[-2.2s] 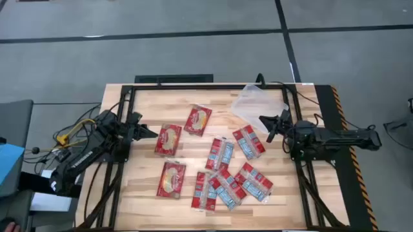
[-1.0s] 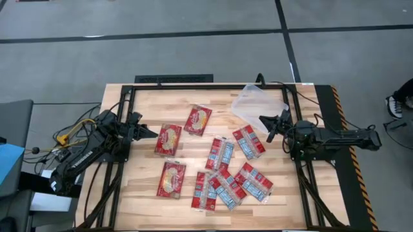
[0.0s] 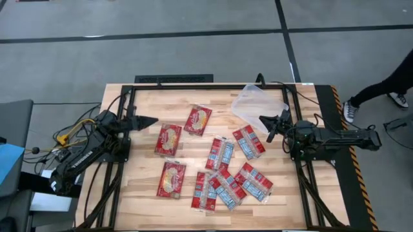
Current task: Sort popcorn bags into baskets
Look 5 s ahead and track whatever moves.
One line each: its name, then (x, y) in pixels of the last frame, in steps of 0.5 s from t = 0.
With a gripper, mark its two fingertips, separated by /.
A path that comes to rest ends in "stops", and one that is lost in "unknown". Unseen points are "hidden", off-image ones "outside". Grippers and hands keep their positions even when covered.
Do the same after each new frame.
robot's left gripper: (158, 119)/(157, 118) (156, 111)/(154, 109) (152, 104)/(149, 103) (149, 100)/(146, 98) (149, 96)/(145, 95) (181, 103)/(180, 106) (192, 122)/(192, 124) (192, 123)/(192, 124) (192, 122)/(193, 124) stops
robot's right gripper: (259, 118)/(260, 116) (260, 116)/(260, 115) (258, 119)/(259, 119) (265, 111)/(264, 111) (266, 126)/(266, 124) (267, 159)/(274, 155) (258, 180)/(265, 174) (255, 180)/(260, 173) (256, 181)/(261, 174) (255, 176)/(259, 170) (257, 176)/(257, 176)

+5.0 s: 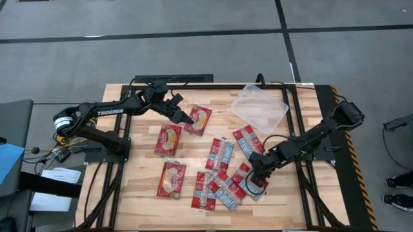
red popcorn bag: (250, 181) (240, 159) (259, 113) (277, 107) (275, 110) (269, 114) stops
red popcorn bag: (249, 142) (249, 142) (249, 142) (249, 142) (249, 142) (249, 142) (249, 142) (249, 142) (249, 142) (244, 145) (234, 150)
robot's right gripper: (257, 176)/(257, 176) (247, 158)/(247, 158) (270, 110)/(270, 110) (285, 116)/(286, 116) (282, 113)/(283, 113) (280, 114)/(281, 115) (277, 115)/(279, 116) (275, 116)/(281, 117) (254, 142)/(263, 139) (251, 154)/(261, 150) (238, 159)/(247, 154)

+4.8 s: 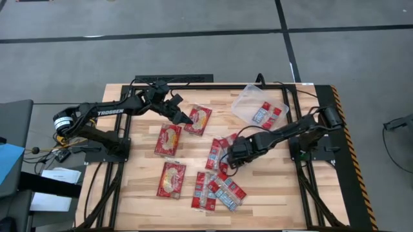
red popcorn bag: (235, 150) (234, 150) (233, 151) (235, 149) (244, 115) (253, 99) (251, 104) stops
robot's left gripper: (191, 119)/(193, 122) (191, 119)/(193, 122) (190, 118)/(193, 121) (190, 118)/(193, 120) (190, 118)/(193, 121) (190, 117)/(194, 120) (190, 116)/(194, 119) (190, 116)/(194, 119) (185, 121)/(190, 124) (187, 128)/(192, 130) (186, 118)/(191, 120)
robot's right gripper: (236, 162)/(245, 158) (238, 157)/(247, 152) (237, 158)/(244, 155) (241, 155)/(241, 155) (242, 125)/(242, 125) (254, 108)/(254, 108) (250, 110)/(251, 111) (245, 104)/(252, 106) (228, 119)/(237, 119) (217, 128)/(226, 128) (209, 127)/(217, 128)

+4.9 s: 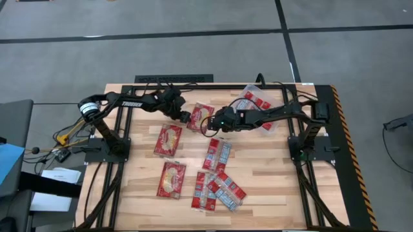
red popcorn bag: (201, 118) (201, 118) (202, 117) (202, 117) (202, 117) (202, 117) (216, 111) (235, 105) (248, 101) stops
robot's left gripper: (187, 119)/(192, 120) (186, 114)/(191, 116) (194, 115)/(194, 115) (194, 121)/(194, 121) (194, 121)/(194, 121) (195, 121)/(195, 121) (203, 107)/(203, 107) (202, 97)/(202, 97) (201, 97)/(201, 97) (201, 96)/(201, 96) (196, 97)/(196, 97)
robot's right gripper: (211, 126)/(219, 127) (206, 125)/(214, 127) (206, 125)/(214, 126) (206, 123)/(214, 124) (201, 121)/(208, 123) (203, 122)/(203, 122) (221, 102)/(222, 102) (253, 102)/(254, 103) (247, 104)/(248, 105) (243, 105)/(248, 106) (248, 103)/(258, 106)

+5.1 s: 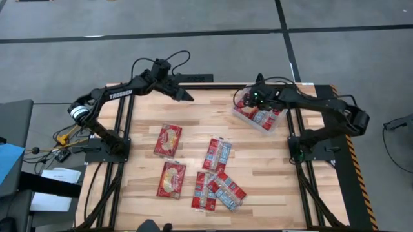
red popcorn bag: (168, 140) (168, 140) (168, 140) (177, 136) (183, 135) (188, 133) (188, 133) (188, 133) (225, 119) (256, 108) (263, 111)
robot's left gripper: (194, 99)/(194, 99) (167, 128)/(167, 128) (162, 139)/(162, 139) (169, 137)/(169, 137) (179, 134)/(179, 134) (180, 134)/(180, 134) (180, 133)/(180, 133) (183, 132)/(183, 132) (188, 109)/(188, 109) (185, 100)/(185, 100) (184, 98)/(184, 98)
robot's right gripper: (249, 103)/(258, 105) (237, 119)/(246, 118) (222, 125)/(231, 124) (214, 124)/(221, 122) (205, 125)/(211, 125) (194, 132)/(202, 132) (187, 135)/(195, 136) (190, 136)/(191, 136) (215, 115)/(215, 115) (264, 111)/(265, 111) (271, 117)/(271, 117)

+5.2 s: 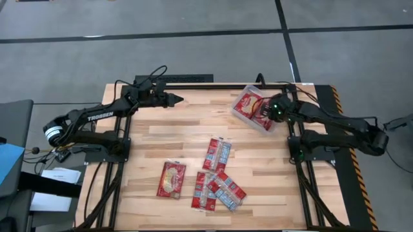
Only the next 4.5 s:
robot's left gripper: (184, 98)/(184, 98) (183, 98)/(183, 98) (183, 102)/(183, 102) (191, 121)/(191, 121) (200, 130)/(200, 130) (201, 129)/(201, 129) (201, 129)/(201, 129) (201, 129)/(201, 129) (201, 129)/(201, 129) (202, 141)/(202, 141)
robot's right gripper: (267, 115)/(269, 115) (266, 117)/(269, 118) (271, 114)/(280, 117) (265, 120)/(271, 121) (271, 118)/(274, 118) (275, 120)/(277, 119) (272, 111)/(275, 111) (277, 119)/(279, 119) (274, 113)/(277, 113) (243, 132)/(246, 131)

